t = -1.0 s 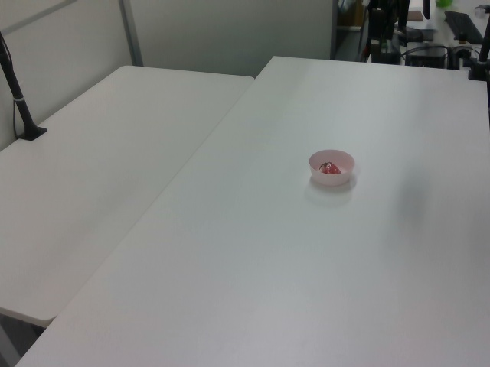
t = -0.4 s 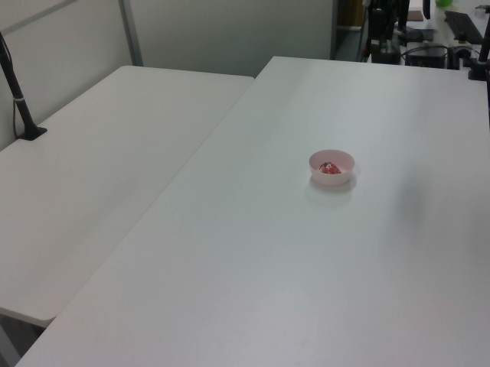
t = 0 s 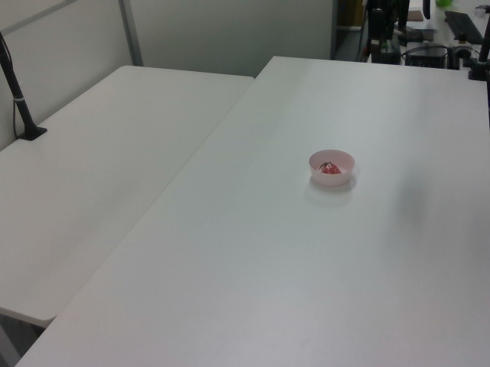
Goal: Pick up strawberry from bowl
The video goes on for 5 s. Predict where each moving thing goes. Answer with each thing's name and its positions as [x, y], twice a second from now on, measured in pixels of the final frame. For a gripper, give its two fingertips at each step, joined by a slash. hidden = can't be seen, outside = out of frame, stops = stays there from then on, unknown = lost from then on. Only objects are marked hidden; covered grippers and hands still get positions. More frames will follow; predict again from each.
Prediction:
red strawberry: [331, 170] [331, 170] [331, 170] [331, 170] [331, 170] [331, 170] [329, 172] [328, 170] [338, 148] [358, 120] [362, 133]
gripper: [387, 40]/[375, 54] [386, 40]/[375, 54] [381, 50]/[379, 64] [363, 92]/[353, 106] [343, 143]/[327, 157] [339, 158]/[326, 168] [339, 170]/[327, 181] [331, 170]/[323, 177] [334, 141]/[326, 147] [358, 113]/[355, 119] [359, 133]/[356, 140]

